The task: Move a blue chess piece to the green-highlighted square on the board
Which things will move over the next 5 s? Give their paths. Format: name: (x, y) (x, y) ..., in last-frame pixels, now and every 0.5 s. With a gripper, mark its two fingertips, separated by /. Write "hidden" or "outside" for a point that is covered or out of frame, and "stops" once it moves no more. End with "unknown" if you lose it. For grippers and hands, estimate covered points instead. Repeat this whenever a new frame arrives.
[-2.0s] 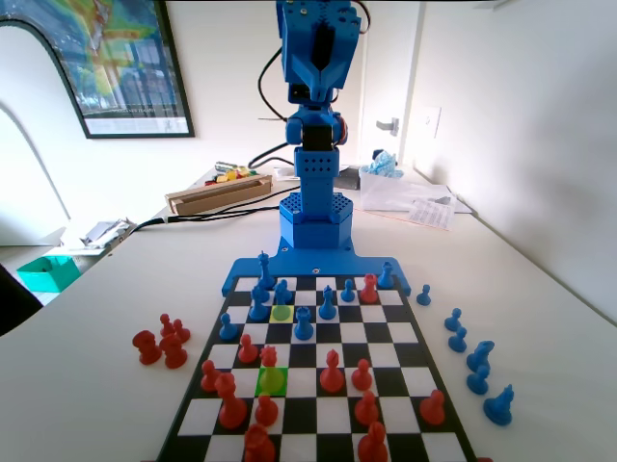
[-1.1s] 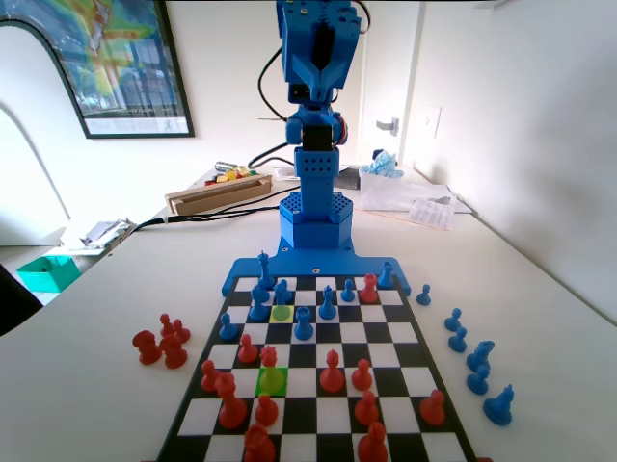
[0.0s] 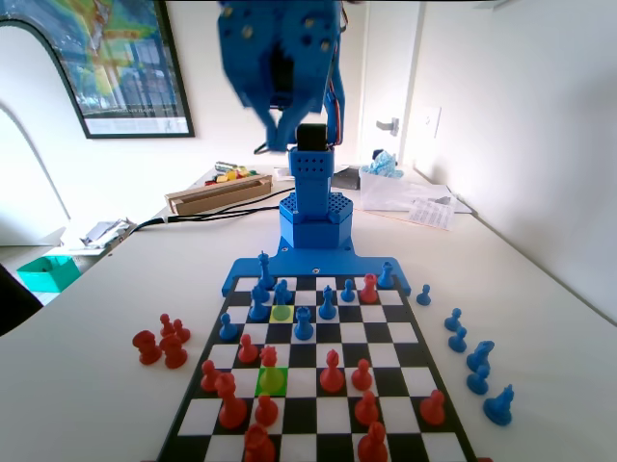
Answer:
red chess queen: (271, 372) (271, 372) (271, 372) (271, 372) (271, 372) (271, 372) (271, 372) (271, 372) (271, 372) (271, 371) (260, 340)
gripper: (265, 192)/(265, 192) (253, 267)/(253, 267) (232, 329)/(238, 330) (240, 363)/(266, 372) (255, 377)/(280, 385) (259, 382)/(282, 389) (262, 386)/(283, 392) (262, 385)/(279, 390) (259, 393)/(269, 396) (263, 393)/(268, 394) (257, 357)/(263, 358)

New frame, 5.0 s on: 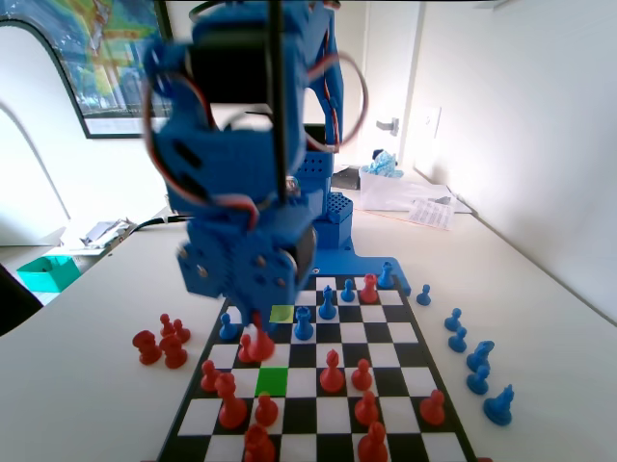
red chess queen: (259, 338) (193, 288) (165, 259) (178, 270) (189, 294) (191, 298) (193, 303) (195, 308) stops
gripper: (255, 354)/(260, 355) (186, 297)/(190, 299) (159, 270)/(162, 272) (172, 281)/(175, 282) (183, 303)/(186, 305) (187, 314)/(190, 315) (189, 318)/(194, 321) (198, 310)/(212, 316) (192, 268)/(210, 271) (244, 279)/(267, 281) (278, 302)/(297, 303)

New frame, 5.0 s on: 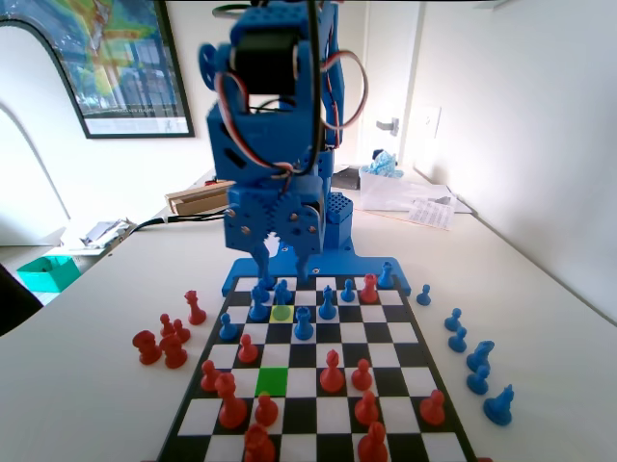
blue chess queen: (281, 305) (281, 305) (281, 305) (281, 305) (281, 305) (281, 305) (281, 305) (281, 305) (280, 306) (272, 313) (267, 320)
gripper: (278, 302)/(297, 303) (279, 302)/(297, 303) (278, 304)/(294, 305) (273, 308)/(290, 309) (274, 312)/(290, 313) (273, 317)/(289, 318) (276, 318)/(286, 318) (277, 316)/(282, 316) (275, 313)/(280, 313) (262, 316)/(267, 317) (266, 329)/(271, 329)

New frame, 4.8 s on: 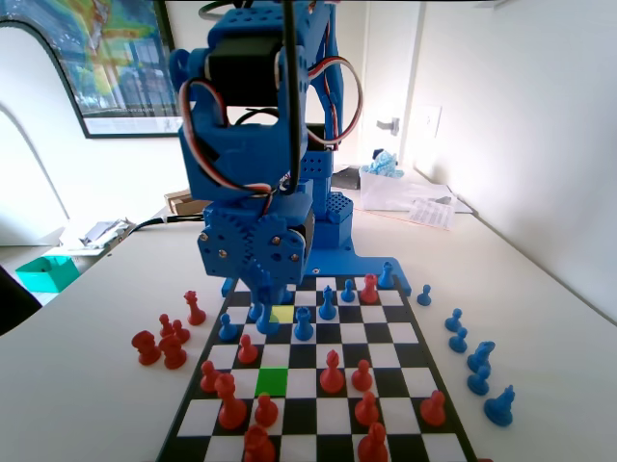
blue chess queen: (267, 317) (268, 325) (267, 340) (273, 369) stops
gripper: (263, 326)/(268, 327) (265, 337)/(270, 337) (264, 351)/(269, 352) (269, 377)/(274, 378) (270, 386)/(275, 387) (265, 397)/(290, 402) (265, 373)/(295, 379) (233, 288)/(263, 292) (205, 180)/(219, 182) (240, 111)/(240, 111) (292, 96)/(292, 96)

